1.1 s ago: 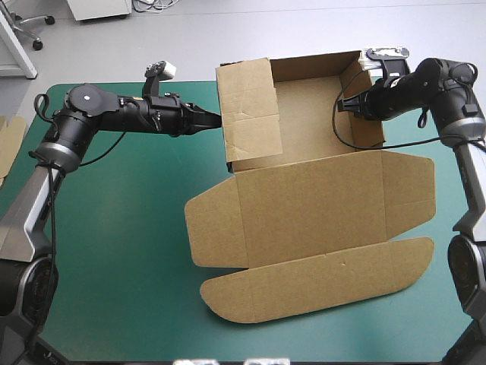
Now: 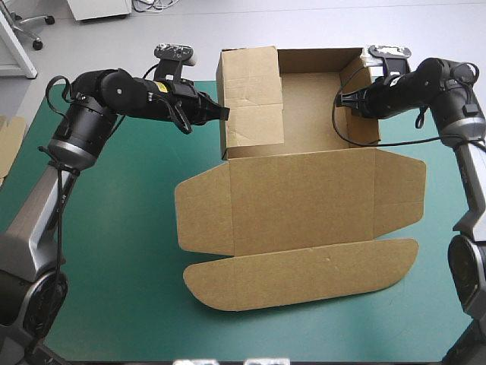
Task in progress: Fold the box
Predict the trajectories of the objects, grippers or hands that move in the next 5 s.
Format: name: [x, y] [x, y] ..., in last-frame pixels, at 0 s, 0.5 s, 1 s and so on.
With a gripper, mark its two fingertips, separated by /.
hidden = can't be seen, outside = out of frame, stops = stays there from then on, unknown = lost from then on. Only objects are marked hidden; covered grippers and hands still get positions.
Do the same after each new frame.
brown cardboard box: [299, 176] [304, 177] [299, 176] [295, 175] [292, 174] [289, 177] [286, 182] [283, 187] [280, 194] [276, 204] [270, 213]
left gripper: [229, 113]/[226, 122] [233, 107]/[230, 120] [246, 105]/[228, 119] [244, 107]/[225, 119] [237, 110]/[219, 121] [231, 116]/[216, 123] [226, 122]/[215, 126] [221, 128]/[213, 129] [217, 133]/[211, 134] [216, 142]/[210, 143] [213, 151]/[208, 151]
right gripper: [350, 113]/[356, 113] [352, 112]/[358, 112] [350, 112]/[356, 112] [348, 113]/[354, 113] [346, 113]/[353, 113] [344, 116]/[350, 116] [341, 120]/[347, 120] [338, 125]/[344, 125] [336, 133]/[342, 133] [329, 143]/[335, 143] [323, 154]/[328, 154]

